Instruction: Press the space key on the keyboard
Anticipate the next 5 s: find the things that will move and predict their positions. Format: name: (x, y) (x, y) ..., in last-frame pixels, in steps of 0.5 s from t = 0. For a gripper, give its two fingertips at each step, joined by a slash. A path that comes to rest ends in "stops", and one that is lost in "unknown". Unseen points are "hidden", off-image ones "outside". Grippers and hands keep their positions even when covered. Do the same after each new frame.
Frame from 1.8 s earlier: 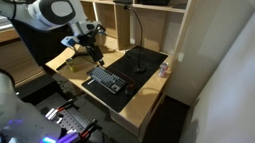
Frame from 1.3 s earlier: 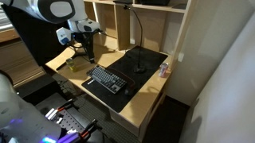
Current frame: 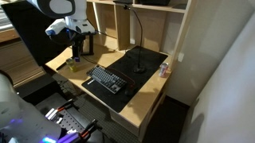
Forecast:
gripper: (79, 61)/(81, 52) (76, 58)/(85, 50) (76, 58)/(85, 50) (76, 59)/(85, 52) (81, 78)/(92, 71) (78, 79)/(90, 75) (68, 81)/(81, 79) (72, 80)/(84, 78) (78, 73)/(90, 73) stops

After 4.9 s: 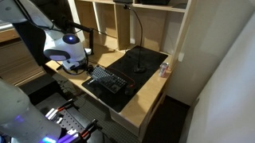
gripper: (78, 73)/(90, 73) (81, 73)/(92, 75) (86, 69)/(97, 73) (86, 71)/(97, 75) (86, 73)/(96, 78) stops

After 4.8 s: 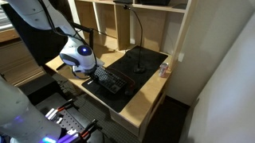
gripper: (86, 76)/(95, 81) (87, 74)/(96, 79) (88, 71)/(97, 76) (89, 71)/(98, 76) (89, 70)/(97, 76) (88, 70)/(97, 76) (86, 71)/(94, 78) (87, 70)/(94, 77) (87, 70)/(94, 77) (87, 70)/(94, 77) (91, 68)/(96, 76)

